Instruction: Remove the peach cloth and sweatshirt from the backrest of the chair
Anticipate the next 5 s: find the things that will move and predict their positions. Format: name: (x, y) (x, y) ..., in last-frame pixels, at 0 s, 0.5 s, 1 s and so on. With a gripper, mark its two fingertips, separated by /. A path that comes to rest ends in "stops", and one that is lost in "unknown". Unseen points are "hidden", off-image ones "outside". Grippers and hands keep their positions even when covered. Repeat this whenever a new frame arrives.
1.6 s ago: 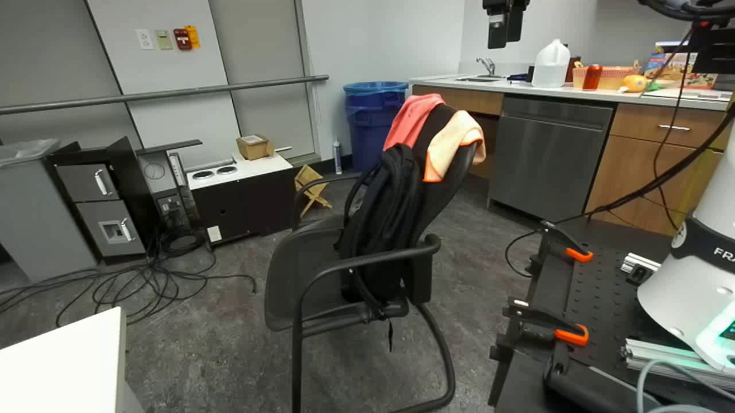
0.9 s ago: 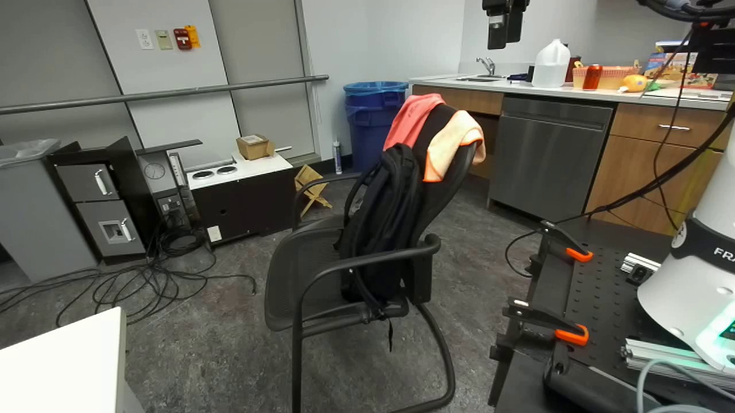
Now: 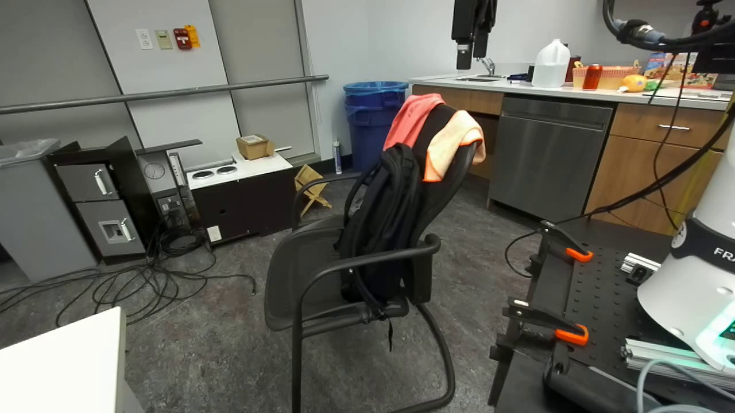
peach cloth: (452, 140) (452, 140) (452, 140) (454, 141) (455, 141) (442, 132) (409, 112) (359, 81) (353, 61) (344, 224) (325, 278)
gripper: (478, 57)/(463, 69) (455, 77)/(446, 93) (448, 108)/(443, 127) (459, 122)/(459, 142) (457, 124)/(458, 136) (448, 125)/(448, 126) (404, 97)/(404, 99) (361, 65)/(360, 66) (361, 41)/(358, 43) (377, 70)/(360, 82) (409, 98)/(387, 115)

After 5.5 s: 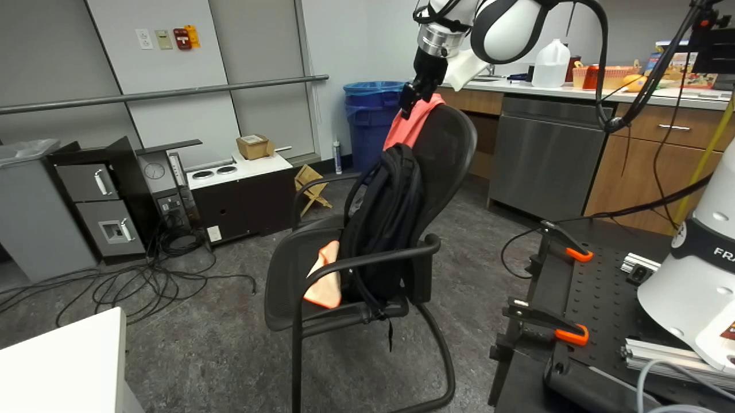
gripper: (424, 102)/(405, 117) (424, 103)/(405, 119) (413, 78)/(392, 93) (411, 71)/(390, 87) (412, 91)/(393, 108) (417, 96)/(399, 116) (414, 93)/(402, 116) (413, 92)/(410, 117) (421, 92)/(421, 116) (420, 98)/(421, 116) (418, 105)/(418, 109)

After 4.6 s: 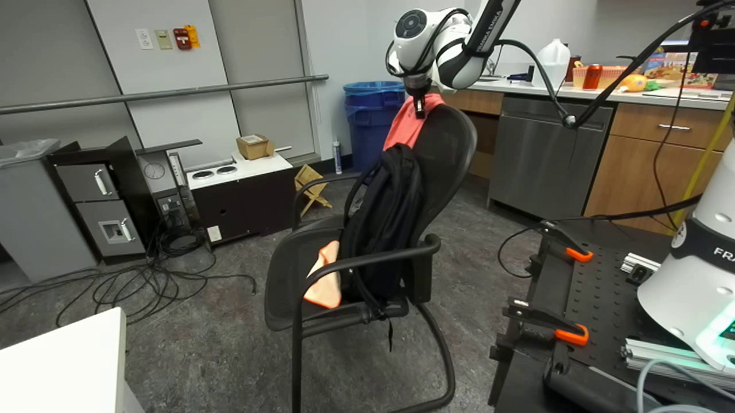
coral pink sweatshirt: (410, 120) (406, 118) (390, 115) (351, 112) (323, 161) (314, 238) (312, 247) stops
gripper: (420, 100)/(420, 116) (416, 103)/(416, 106) (386, 79)/(385, 82) (344, 47)/(342, 50) (322, 25)/(317, 28) (331, 20)/(308, 29) (354, 38)/(325, 48) (368, 51)/(339, 53) (386, 73)/(358, 68) (392, 96)/(365, 91) (392, 95)/(365, 89)

